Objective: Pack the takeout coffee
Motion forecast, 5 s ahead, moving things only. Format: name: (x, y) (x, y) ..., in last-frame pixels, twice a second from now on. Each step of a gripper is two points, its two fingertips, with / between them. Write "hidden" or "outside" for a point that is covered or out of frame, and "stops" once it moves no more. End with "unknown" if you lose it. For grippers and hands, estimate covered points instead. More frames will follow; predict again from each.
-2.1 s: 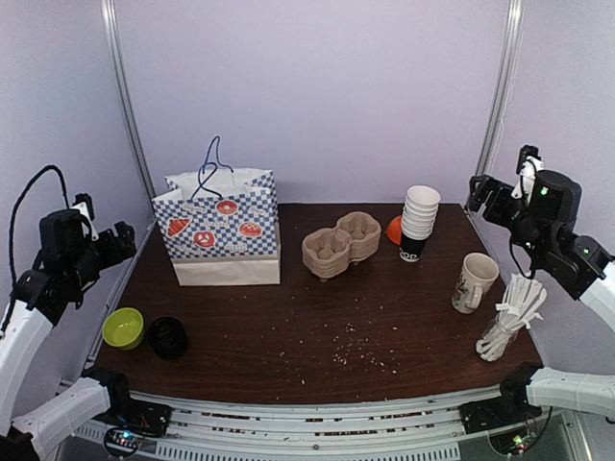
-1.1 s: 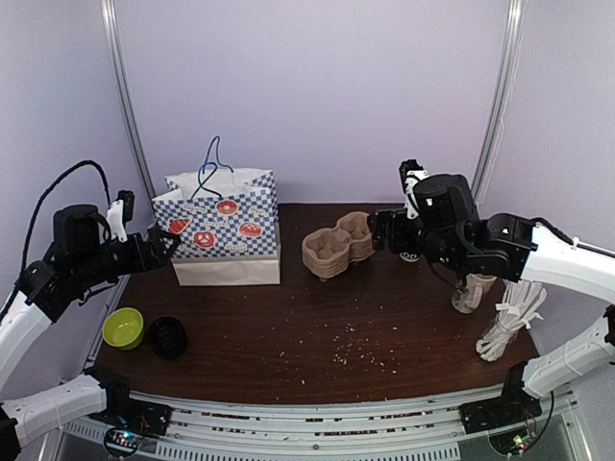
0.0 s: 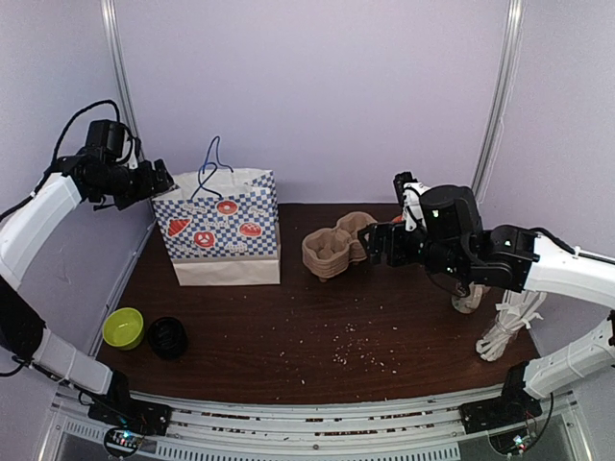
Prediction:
white paper cup: hidden hidden (420, 206) (420, 206) (420, 206) (420, 206) (419, 206) (418, 206) (421, 193) (432, 166) (384, 230)
robot's left gripper: (144, 195)/(174, 183) (173, 165)/(204, 156) (163, 196)/(197, 190) (157, 301)/(187, 291) (182, 313)/(213, 303) (194, 312)/(224, 303) (196, 314)/(226, 305) (196, 315)/(227, 306) (199, 315)/(230, 308) (202, 309)/(234, 302) (187, 281)/(221, 273)
robot's right gripper: (360, 234)/(400, 229) (358, 232)/(399, 227) (351, 242)/(389, 240) (339, 262)/(374, 260) (377, 198)/(410, 203) (435, 182)/(456, 189) (434, 197)/(445, 202) (438, 197)/(438, 197) (440, 184)/(440, 184) (454, 155)/(454, 155) (380, 208)/(380, 208)

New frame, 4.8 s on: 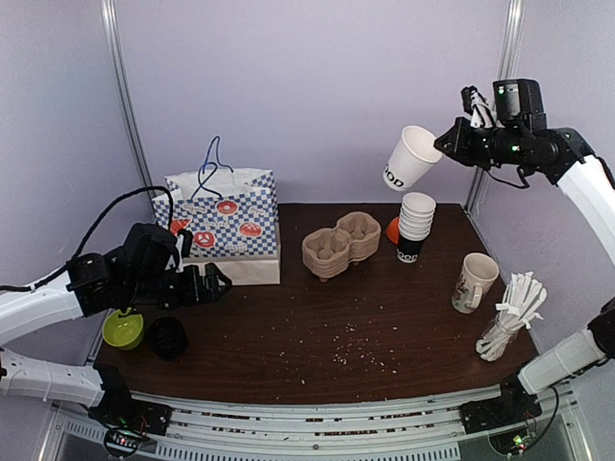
white paper cup: (411, 158) (349, 322) (324, 327) (324, 332) stops
robot's left gripper: (197, 293)/(230, 284) (184, 279)/(218, 270) (184, 296)/(218, 288) (181, 302)/(215, 294) (162, 308)/(198, 299) (140, 329)/(162, 320) (147, 344)/(161, 337) (149, 345)/(159, 339) (153, 342)/(156, 340) (157, 339)/(157, 339) (175, 333)/(177, 332)
robot's right gripper: (435, 145)/(435, 145) (360, 295)/(360, 295) (338, 305)/(338, 305) (339, 313)/(340, 313) (334, 310)/(357, 303) (337, 296)/(360, 290) stops

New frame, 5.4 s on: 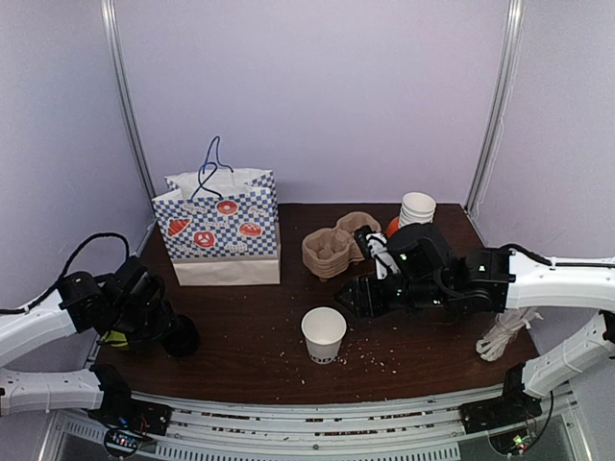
black coffee lid: (179, 332) (185, 332) (193, 328) (202, 308) (249, 286) (278, 275) (281, 272) (280, 271) (279, 270) (291, 260) (339, 250)
stack of black lids: (180, 337) (186, 337) (193, 336) stops
robot's left gripper: (158, 339)/(181, 324) (162, 345)/(176, 337) (174, 338)/(174, 338) (189, 323)/(189, 323) (229, 285)/(229, 285) (270, 283)/(270, 283) (271, 279)/(271, 279) (270, 278)/(270, 278) (261, 278)/(274, 273) (249, 277)/(278, 267) (244, 270)/(274, 254)
robot's right gripper: (335, 297)/(357, 291) (333, 296)/(355, 290) (333, 295)/(355, 289) (334, 296)/(355, 290) (313, 290)/(336, 285) (300, 274)/(323, 278) (284, 271)/(307, 278) (282, 275)/(293, 279) (285, 275)/(292, 277) (294, 267)/(301, 268) (344, 253)/(352, 250)

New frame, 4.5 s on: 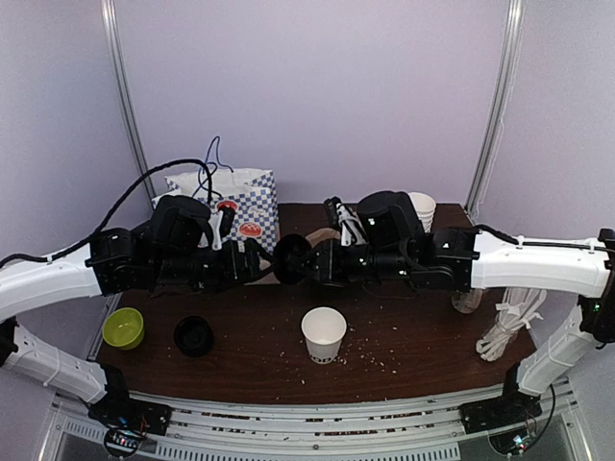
black coffee lid: (292, 259) (344, 249) (380, 259) (366, 268) (357, 274) (355, 277) (357, 278) (352, 273) (313, 261) (292, 260) (310, 273)
robot's left gripper: (247, 276)/(277, 264) (250, 270)/(279, 254) (294, 258)/(317, 239) (318, 275)/(338, 257) (328, 283)/(344, 266) (335, 285)/(345, 275) (340, 282)/(345, 277) (339, 275)/(342, 271) (280, 222)/(282, 217) (278, 267)/(279, 265) (297, 277)/(298, 276)
robot's right gripper: (299, 264)/(305, 265) (351, 258)/(359, 253) (388, 269)/(394, 262) (376, 277)/(380, 270) (363, 285)/(367, 278) (362, 287)/(366, 279) (360, 290)/(366, 279) (352, 308)/(366, 279) (331, 308)/(355, 265) (346, 218)/(369, 210) (337, 254)/(344, 258)

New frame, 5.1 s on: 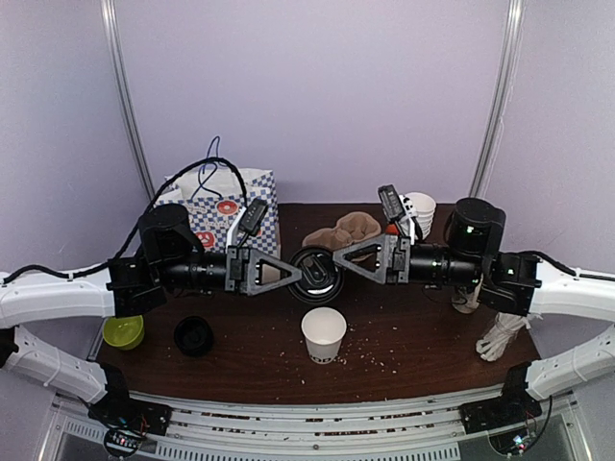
black coffee lid: (315, 275) (319, 275) (321, 278) (325, 277) (329, 286) (329, 313) (325, 318) (324, 319) stops
robot's left gripper: (300, 277)/(300, 276) (303, 277)/(303, 276) (304, 276)/(304, 275) (303, 276)/(304, 275) (282, 287)/(292, 282) (269, 316)/(287, 309) (276, 323)/(298, 316) (284, 326)/(306, 319) (290, 326)/(312, 320) (293, 328)/(316, 322) (298, 328)/(321, 324)
robot's right gripper: (334, 256)/(341, 261) (332, 266)/(335, 269) (333, 267)/(333, 269) (336, 270)/(336, 272) (343, 268)/(344, 269) (338, 310)/(341, 313) (334, 305)/(337, 308) (330, 308)/(333, 312) (332, 310)/(334, 314) stops

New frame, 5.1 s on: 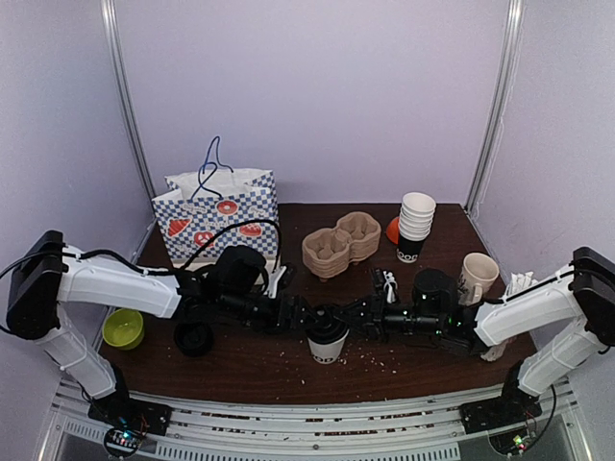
white paper cup: (327, 336) (329, 336) (332, 335) (335, 335) (338, 333) (340, 331) stops
black coffee lid: (327, 324) (330, 324) (333, 324) (336, 325) (337, 325) (338, 324) (343, 322) stops
robot's left gripper: (299, 328)/(322, 324) (302, 328)/(325, 325) (307, 327)/(329, 324) (308, 326)/(330, 324) (308, 327)/(329, 324) (308, 328)/(330, 326) (314, 324)/(336, 322) (316, 323)/(340, 320) (315, 321)/(343, 318) (316, 318)/(337, 316) (318, 319)/(337, 317)
robot's right gripper: (335, 315)/(337, 319) (335, 315)/(341, 323) (338, 313)/(348, 322) (339, 312)/(353, 321) (342, 308)/(356, 317) (346, 307)/(361, 315) (346, 306)/(364, 312) (353, 309)/(367, 316) stops

